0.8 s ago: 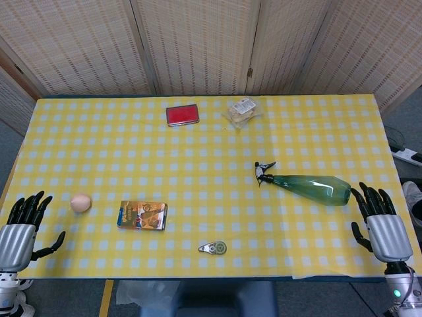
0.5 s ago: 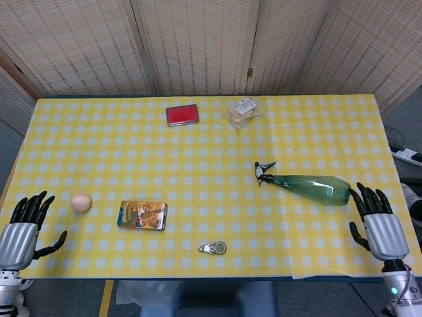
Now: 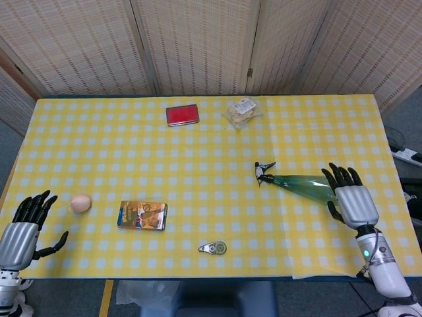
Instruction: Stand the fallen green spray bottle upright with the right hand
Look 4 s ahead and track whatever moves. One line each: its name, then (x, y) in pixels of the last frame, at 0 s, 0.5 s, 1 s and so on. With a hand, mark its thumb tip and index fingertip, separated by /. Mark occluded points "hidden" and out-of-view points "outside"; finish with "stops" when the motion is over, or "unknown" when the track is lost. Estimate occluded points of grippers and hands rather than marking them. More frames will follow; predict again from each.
green spray bottle: (309, 187) (309, 187) (309, 187) (305, 183) (285, 167) (274, 163) (281, 171) (286, 174) (286, 174)
left robot hand: (67, 232)/(57, 196) (61, 234)/(50, 197) (58, 234)/(47, 197) (56, 233)/(44, 196) (56, 233)/(44, 196) (56, 233)/(44, 197) stops
right robot hand: (330, 203)/(323, 170) (307, 193)/(302, 163) (299, 196)/(296, 168) (294, 191)/(291, 167) (280, 177)/(280, 153) (273, 174)/(279, 150) (279, 182)/(289, 157) (290, 190)/(303, 159) (299, 194)/(313, 158)

